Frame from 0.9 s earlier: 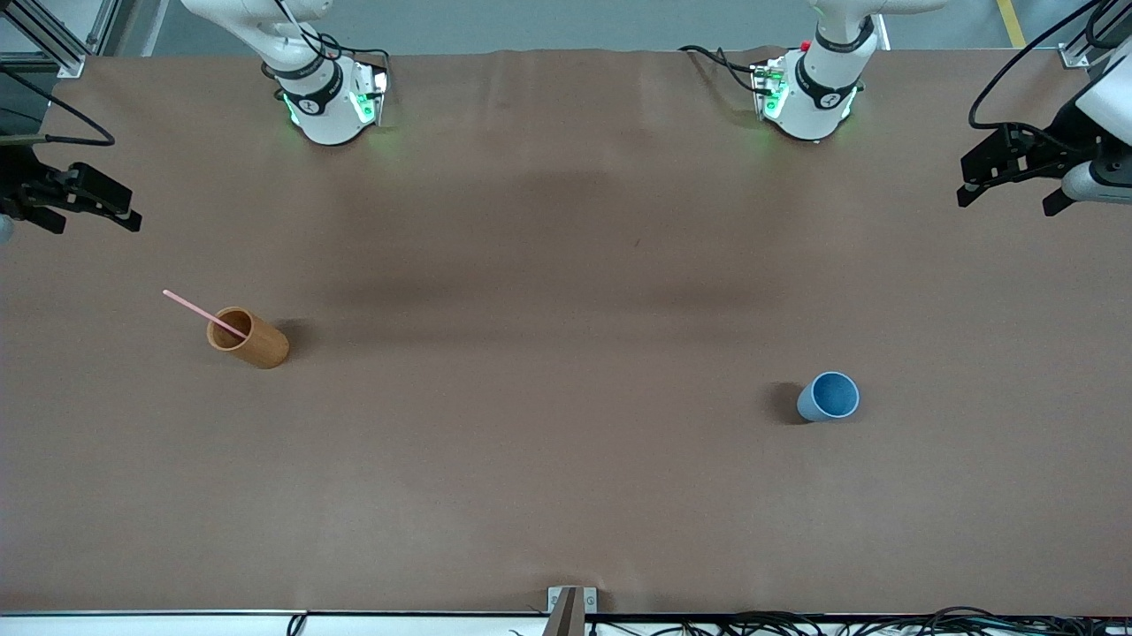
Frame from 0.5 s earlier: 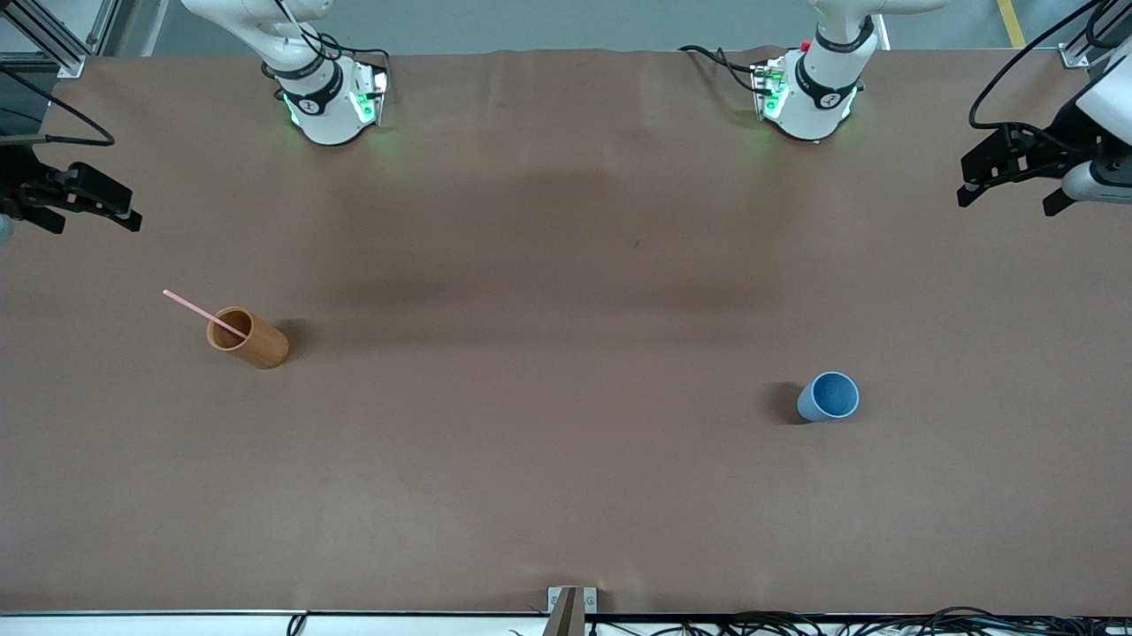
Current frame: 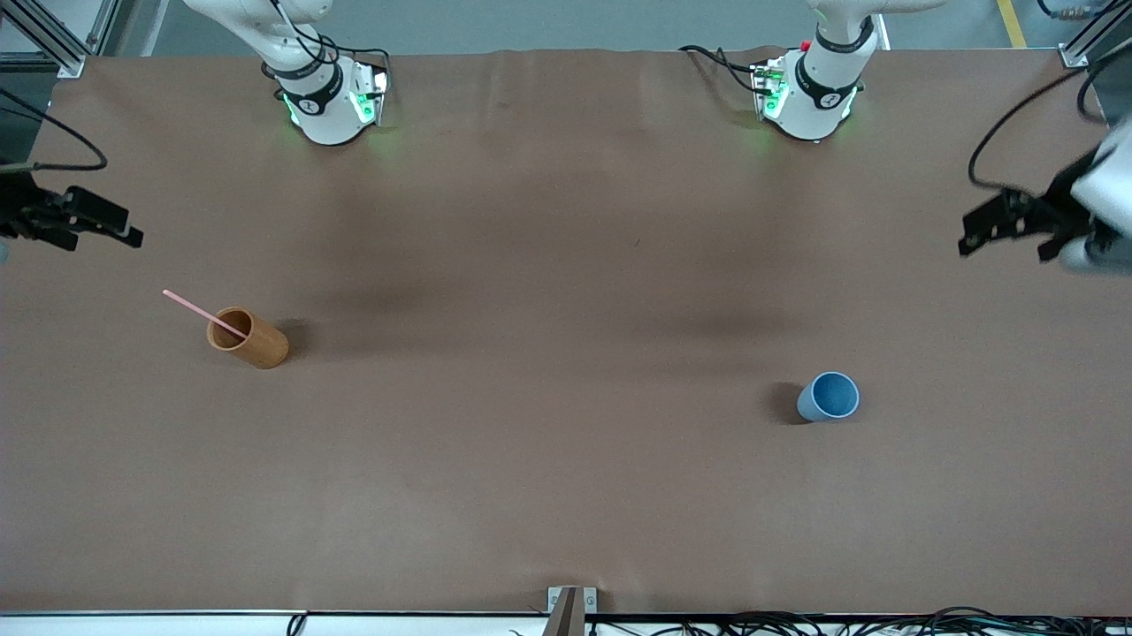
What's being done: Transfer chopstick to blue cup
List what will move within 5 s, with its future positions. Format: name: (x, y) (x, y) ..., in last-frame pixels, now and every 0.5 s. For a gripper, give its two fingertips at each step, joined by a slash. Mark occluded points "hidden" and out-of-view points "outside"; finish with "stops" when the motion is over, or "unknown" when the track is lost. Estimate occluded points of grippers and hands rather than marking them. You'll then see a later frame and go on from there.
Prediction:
pink chopstick: (218, 322) (218, 322) (218, 322) (218, 322) (217, 322) (212, 325) (169, 307) (208, 309) (314, 301) (420, 293) (522, 303)
blue cup: (828, 397) (828, 397) (828, 397) (828, 397) (813, 396) (720, 375) (591, 332) (582, 334) stops
robot's left gripper: (963, 251)/(1035, 256) (876, 365)/(932, 370) (834, 392)/(884, 393) (827, 395)/(858, 395) (833, 401)/(836, 401) (732, 372)/(734, 371) (608, 326)/(610, 325) (598, 328)/(601, 327) (597, 333)/(602, 331) (620, 347)/(657, 335) (796, 312)/(862, 306)
robot's right gripper: (77, 242)/(138, 240) (111, 279)/(145, 270) (151, 290)/(169, 281) (164, 299)/(176, 293) (172, 298)/(174, 297) (160, 303)/(162, 302) (102, 282)/(105, 281) (148, 278)/(154, 277) (266, 256)/(272, 257) (396, 246)/(402, 248) (514, 272)/(520, 273)

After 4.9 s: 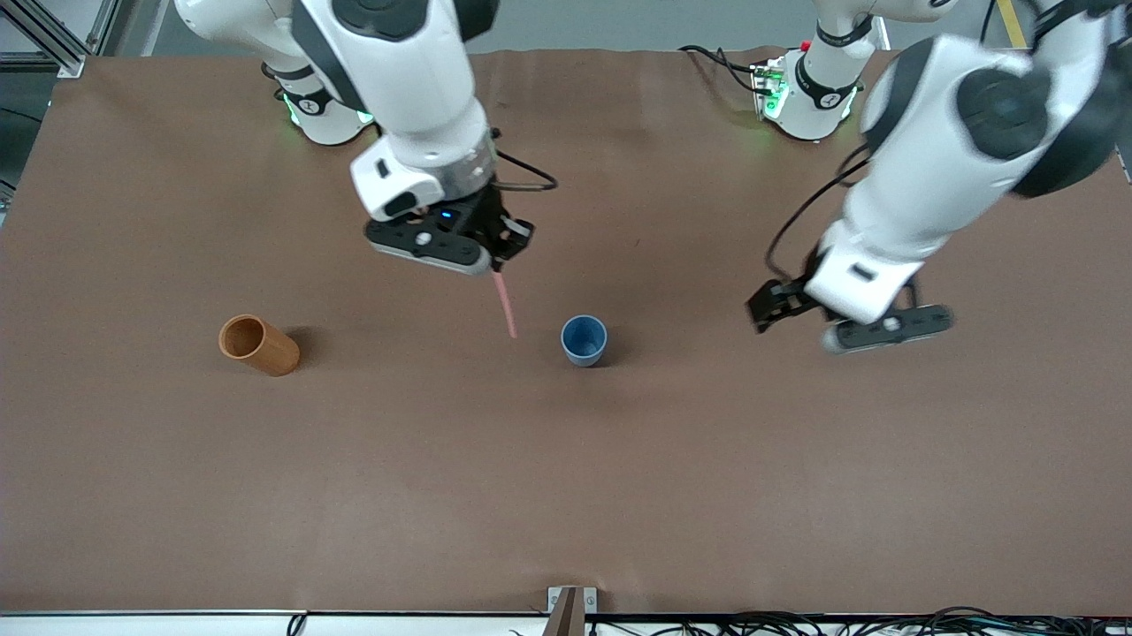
pink chopstick: (506, 302) (579, 305) (587, 309) stops
robot's left gripper: (759, 327)/(821, 316) (917, 248)/(992, 257) (925, 229)/(1001, 239) (938, 232)/(1014, 241) stops
robot's right gripper: (490, 264)/(496, 266) (575, 271)/(580, 272) (586, 273)/(591, 274) (563, 287)/(595, 291) (492, 305)/(555, 318) (275, 286)/(344, 306) (81, 237)/(155, 254) (6, 189)/(83, 201) (32, 204)/(110, 210) (50, 224)/(128, 223) (64, 249)/(139, 246)

